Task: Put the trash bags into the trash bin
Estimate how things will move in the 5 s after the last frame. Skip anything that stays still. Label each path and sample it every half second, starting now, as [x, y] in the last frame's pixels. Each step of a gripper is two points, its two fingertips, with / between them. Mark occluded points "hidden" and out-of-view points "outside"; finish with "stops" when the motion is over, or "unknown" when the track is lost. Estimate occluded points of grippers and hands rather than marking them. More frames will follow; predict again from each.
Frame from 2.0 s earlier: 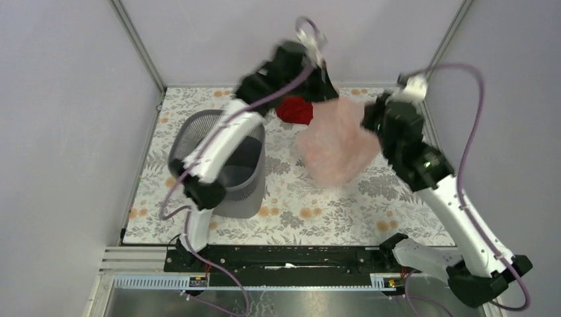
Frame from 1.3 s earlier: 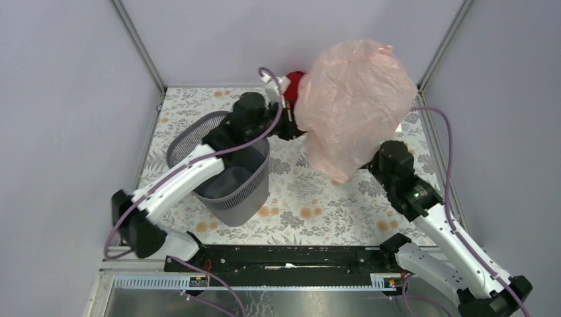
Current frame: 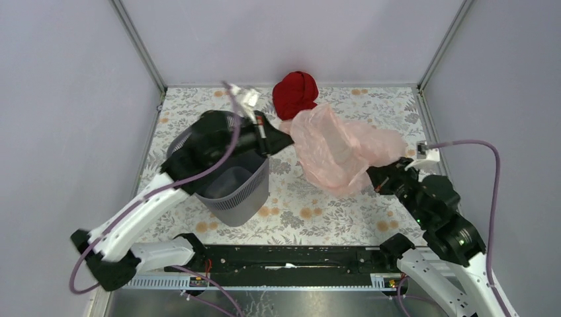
pink plastic trash bag: [343, 151] [352, 156] [345, 153] [351, 157] [370, 173] [390, 189] [399, 198] [394, 196] [402, 203] [398, 195] [391, 185]
grey slotted trash bin: [222, 167] [222, 167] [222, 167] [222, 167] [224, 163] [227, 160] [241, 152] [268, 141] [274, 139] stops
robot's left gripper: [294, 138]/[294, 138] [272, 130]/[272, 130] [271, 139]/[271, 139] [254, 132]/[270, 137] [236, 150]/[261, 157] [264, 156]/[270, 158] [290, 134]/[290, 134] [317, 129]/[330, 131] [311, 140]/[330, 154] [318, 227]/[327, 238] [349, 239]/[357, 251]
robot's right gripper: [368, 164]/[368, 164] [428, 151]/[428, 151] [434, 145]/[434, 145] [425, 144]/[425, 144] [418, 142]/[418, 142] [427, 145]/[427, 145] [436, 147]/[436, 147] [445, 149]/[445, 149] [444, 148]/[444, 148] [437, 135]/[437, 135] [429, 133]/[429, 133]

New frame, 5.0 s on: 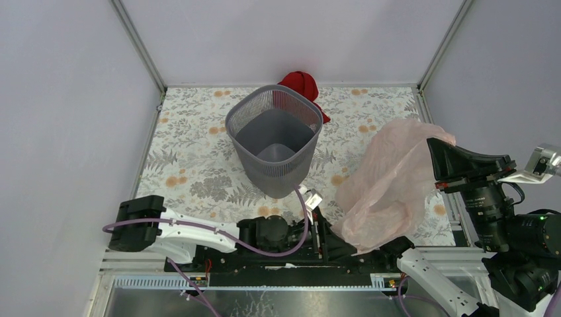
pink plastic trash bag: [391, 185] [375, 147] [295, 104] [276, 100] [293, 99] [287, 97] [278, 102] [283, 108] [279, 105] [282, 107] [284, 108]
robot's left gripper: [350, 238]/[357, 248] [330, 150]/[330, 150] [250, 59]/[250, 59] [279, 50]/[279, 50] [278, 65]/[278, 65] [300, 66]/[300, 66] [255, 76]/[255, 76] [290, 88]/[290, 88] [243, 73]/[246, 73] [216, 107]/[236, 109] [256, 131]/[260, 133]
robot's right gripper: [429, 133]/[429, 133] [437, 124]/[437, 124] [333, 54]/[333, 54] [351, 76]/[351, 76] [350, 77]/[350, 77] [352, 65]/[352, 65] [313, 76]/[313, 76] [339, 90]/[339, 90] [310, 94]/[310, 94] [331, 86]/[331, 86] [327, 87]/[327, 87]

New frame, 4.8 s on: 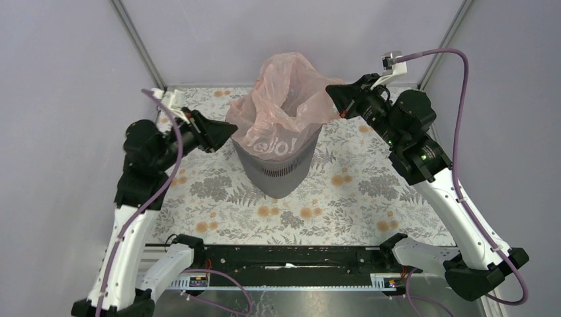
pink plastic trash bag: [283, 109] [287, 107] [286, 107] [283, 109] [283, 109] [292, 112] [270, 116] [271, 115] [270, 120] stops
robot's left gripper: [232, 123]/[237, 124] [279, 134]/[289, 136] [236, 127]/[258, 131] [226, 98]/[239, 90] [241, 108]/[249, 100] [275, 125]/[275, 125] [228, 112]/[228, 112] [213, 109]/[213, 109] [218, 118]/[218, 118] [222, 122]/[222, 122] [211, 120]/[211, 120]
robot's right gripper: [328, 86]/[328, 86] [325, 87]/[325, 87] [325, 87]/[325, 87] [326, 87]/[326, 87] [328, 87]/[328, 87] [335, 89]/[335, 89] [305, 107]/[305, 107] [319, 90]/[319, 90] [317, 122]/[343, 117] [317, 116]/[323, 115] [329, 118]/[329, 118]

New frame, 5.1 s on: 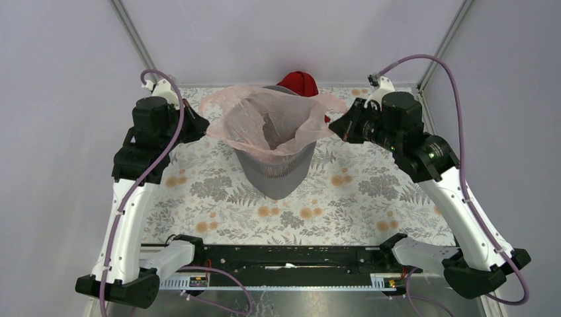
pink plastic trash bag: [272, 121] [273, 130] [271, 134] [270, 137] [270, 124] [268, 123] [270, 123] [270, 123] [273, 122] [276, 120] [281, 122]
robot's left gripper: [208, 122]/[208, 122] [205, 133]/[205, 133] [203, 145]/[203, 145] [196, 144]/[196, 144] [214, 128]/[214, 128] [212, 128]/[218, 126] [191, 108]/[214, 100] [211, 98]/[224, 91] [220, 95]/[228, 89] [225, 101]/[230, 94] [233, 113]/[234, 112]
robot's right gripper: [331, 125]/[331, 125] [340, 156]/[340, 156] [341, 163]/[341, 163] [337, 175]/[337, 175] [333, 132]/[334, 132] [326, 146]/[346, 143] [316, 116]/[340, 108] [308, 117]/[329, 103] [298, 123]/[318, 106] [320, 92]/[320, 92] [312, 89]/[313, 88]

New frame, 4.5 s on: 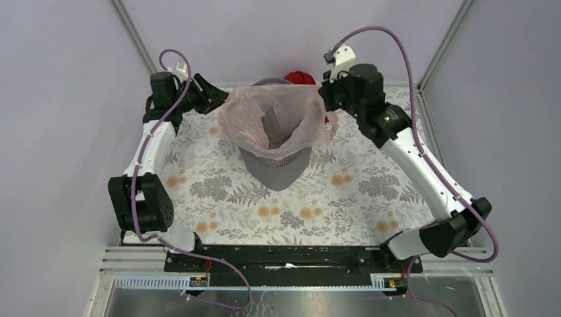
pink plastic trash bag: [276, 120] [281, 122] [286, 125] [291, 143] [294, 144] [294, 145] [297, 145] stops
grey slotted trash bin: [278, 132] [283, 136] [288, 140] [292, 155] [293, 156] [293, 156] [296, 157] stops
robot's left gripper: [225, 100]/[230, 95] [234, 113]/[235, 112] [254, 140]/[254, 140] [230, 150]/[231, 148] [225, 135]/[222, 125] [247, 139]/[242, 131] [252, 137]/[251, 135] [253, 135]/[249, 129] [245, 127]/[239, 120] [255, 122]/[254, 120] [257, 122]/[257, 122]
robot's right gripper: [320, 91]/[320, 91] [313, 88]/[314, 88] [313, 91]/[316, 91] [318, 116]/[321, 116] [320, 113]/[324, 115] [348, 106]/[358, 113] [343, 114]/[345, 117] [340, 118]/[340, 118] stops

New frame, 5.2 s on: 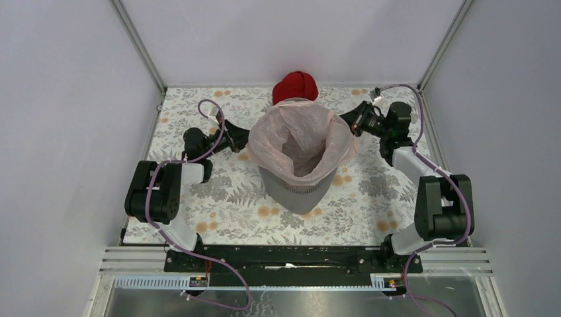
robot's left gripper: [259, 132]/[259, 132] [259, 132]/[259, 132] [259, 140]/[259, 140] [251, 143]/[255, 138] [247, 157]/[253, 153] [253, 166]/[257, 164] stops
robot's right gripper: [331, 119]/[331, 119] [331, 131]/[331, 131] [332, 135]/[332, 135] [350, 115]/[367, 122] [333, 155]/[344, 159] [350, 123]/[371, 128] [288, 128]/[301, 124] [292, 163]/[303, 158] [286, 163]/[302, 158] [283, 168]/[303, 162] [283, 151]/[304, 145]

